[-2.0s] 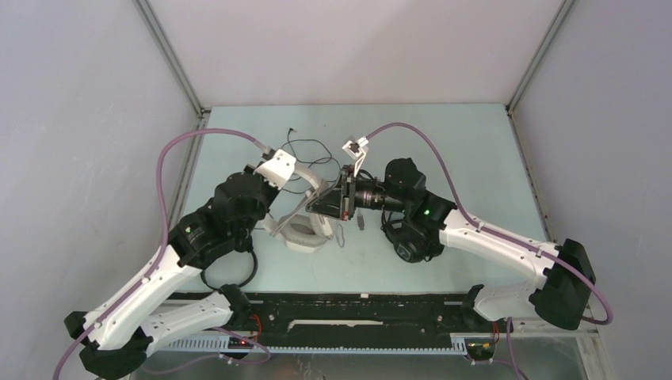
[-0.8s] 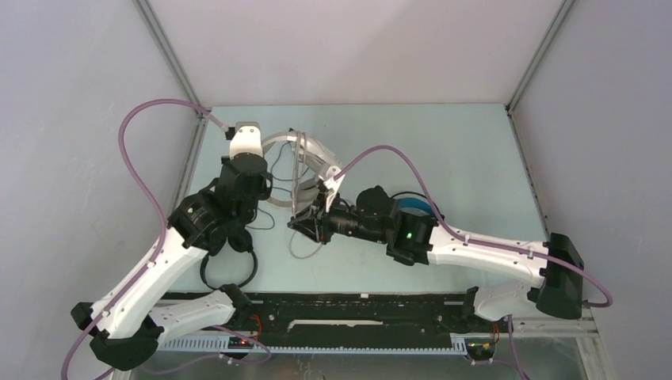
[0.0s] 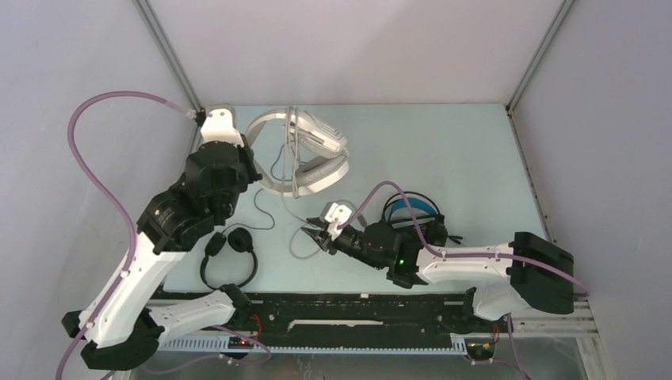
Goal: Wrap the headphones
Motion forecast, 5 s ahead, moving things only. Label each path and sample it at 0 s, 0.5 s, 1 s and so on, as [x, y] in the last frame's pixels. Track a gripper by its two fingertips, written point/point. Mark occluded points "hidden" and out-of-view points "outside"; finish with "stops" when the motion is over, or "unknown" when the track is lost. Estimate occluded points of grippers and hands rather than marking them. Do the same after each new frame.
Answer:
white headphones with grey cable: [300, 151] [303, 147] [305, 144] [297, 134] [293, 136] [315, 171] [327, 188] [327, 198] [321, 214] [321, 220] [320, 212]
robot's left gripper: [249, 150]/[249, 150] [248, 141]/[248, 141] [255, 142]/[255, 142] [241, 133]/[241, 133] [239, 131]/[239, 131] [268, 157]/[268, 157] [290, 167]/[290, 167] [291, 179]/[291, 179] [288, 181]/[288, 181] [299, 181]/[299, 181] [305, 172]/[305, 172]
robot's right gripper: [302, 226]/[306, 219] [298, 228]/[308, 209] [288, 224]/[297, 206] [297, 218]/[297, 218] [302, 209]/[302, 209] [326, 193]/[326, 193] [337, 185]/[338, 183] [344, 178]/[347, 176] [349, 178]/[349, 178] [357, 195]/[357, 195] [364, 213]/[364, 213]

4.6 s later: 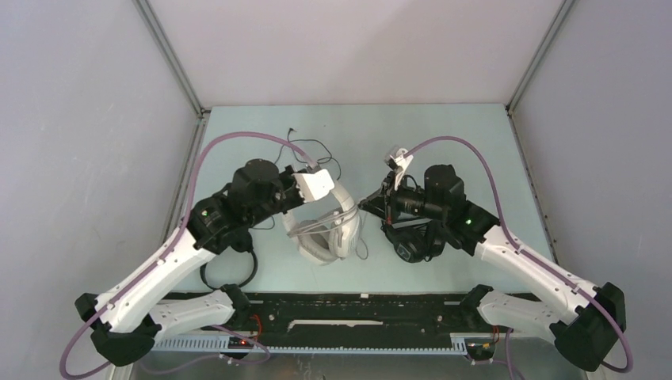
white headphones with grey cable: [322, 220] [319, 208] [316, 198] [312, 196] [309, 195] [310, 197] [312, 189] [312, 176] [309, 170] [306, 164] [306, 159]
robot's left gripper: [304, 180]/[304, 180] [305, 168]/[305, 168] [291, 159]/[291, 159] [281, 158]/[281, 158] [276, 160]/[276, 160] [273, 166]/[273, 166] [269, 166]/[269, 166] [267, 159]/[267, 159] stops
robot's right gripper: [360, 203]/[360, 203] [362, 213]/[362, 213] [348, 207]/[348, 206] [340, 202]/[340, 201] [332, 203]/[332, 202] [326, 202]/[326, 201] [320, 197]/[320, 195] [314, 202]/[315, 200] [298, 199]/[298, 199] [293, 212]/[295, 210] [296, 218]/[298, 215]

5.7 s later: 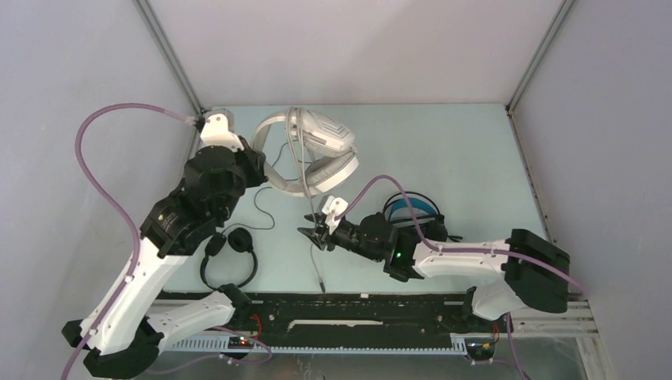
white headphones with grey cable: [308, 151] [306, 148] [308, 147] [307, 148] [314, 170] [319, 204] [322, 227] [320, 234] stops
robot's left gripper: [262, 154]/[262, 154] [260, 151]/[260, 151] [262, 149]/[262, 149] [262, 149]/[262, 149] [271, 157]/[271, 157] [282, 177]/[282, 177] [294, 197]/[294, 197] [296, 195]/[296, 195] [293, 197]/[293, 197] stops
robot's right gripper: [298, 227]/[304, 217] [292, 240]/[298, 230] [301, 249]/[306, 241] [308, 245]/[309, 243] [323, 233]/[324, 233] [344, 200]/[344, 199] [368, 187]/[369, 187] [364, 201]/[365, 201] [349, 219]/[349, 218] [344, 214]/[344, 213] [350, 203]/[350, 203]

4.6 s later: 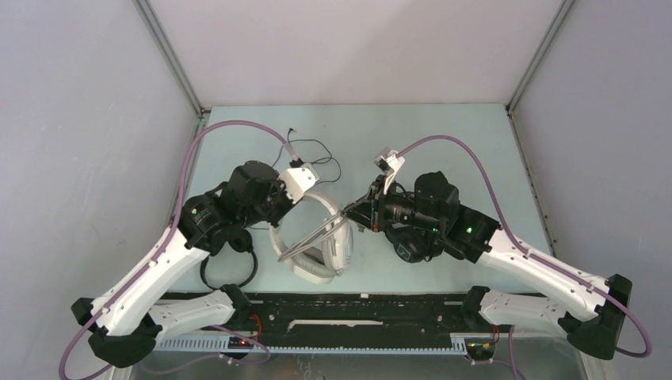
white headphones with grey cable: [314, 236] [318, 229] [322, 220] [324, 205] [324, 190] [322, 182] [320, 174] [319, 173] [318, 174] stops
robot's left gripper: [291, 201]/[291, 201] [294, 192]/[294, 192] [292, 188]/[292, 188] [287, 178]/[287, 178] [282, 167]/[282, 167] [280, 158]/[280, 158] [276, 154]/[276, 154] [272, 146]/[272, 146] [271, 147]/[271, 147] [274, 165]/[274, 165] [279, 167]/[279, 167]
robot's right gripper: [343, 210]/[343, 210] [354, 202]/[354, 202] [336, 204]/[337, 204] [329, 194]/[330, 194] [327, 187]/[330, 186] [334, 180]/[337, 179] [317, 180]/[320, 178] [311, 196]/[318, 192] [319, 209]/[326, 202] [322, 179]/[328, 175] [310, 183]/[312, 181]

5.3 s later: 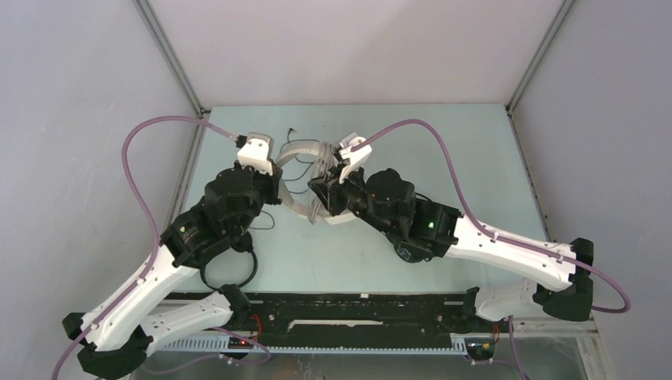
white headphones with grey cable: [318, 182] [328, 188] [354, 178] [369, 163] [384, 147] [389, 152] stops
robot's left gripper: [280, 170]/[280, 170] [291, 172]/[291, 172] [316, 164]/[316, 164] [339, 155]/[339, 155] [352, 144]/[352, 144] [359, 149]/[360, 149] [361, 146]/[365, 146] [360, 146]/[368, 146] [346, 133]/[369, 134] [319, 143]/[348, 147] [244, 173]/[271, 157]
robot's right gripper: [310, 181]/[312, 179] [322, 191]/[327, 187] [364, 214]/[390, 194] [400, 219]/[426, 204] [388, 215]/[416, 198] [389, 207]/[419, 191] [393, 199]/[424, 185] [389, 201]/[420, 189] [384, 201]/[413, 190] [369, 211]/[399, 203] [354, 219]/[382, 209]

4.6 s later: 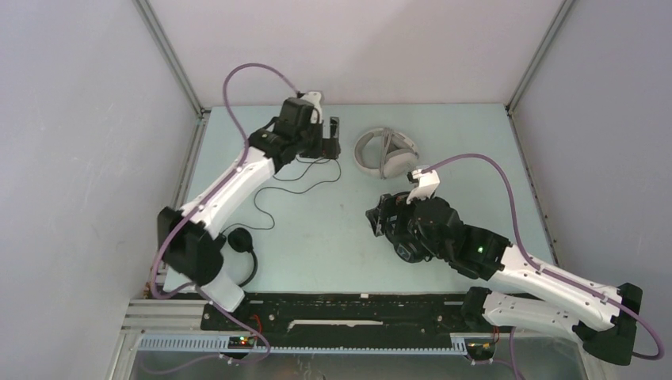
small black headphones with thin cable: [229, 258] [229, 258] [229, 258] [229, 258] [229, 258] [234, 253] [254, 247] [284, 245] [302, 244] [304, 241] [307, 237]
robot's left gripper: [308, 148]/[337, 150] [230, 189]/[252, 167] [225, 233]/[236, 209] [233, 244]/[245, 223] [237, 243]/[247, 226] [241, 233]/[244, 229] [289, 215]/[294, 214] [317, 234]/[329, 237] [277, 216]/[307, 217] [263, 242]/[278, 237] [276, 241]/[280, 239]
robot's right gripper: [368, 212]/[398, 204] [351, 220]/[378, 210] [348, 227]/[373, 217] [346, 231]/[370, 220] [346, 237]/[370, 224] [351, 234]/[376, 222] [353, 230]/[379, 220] [376, 218]/[402, 211] [374, 218]/[401, 211] stops

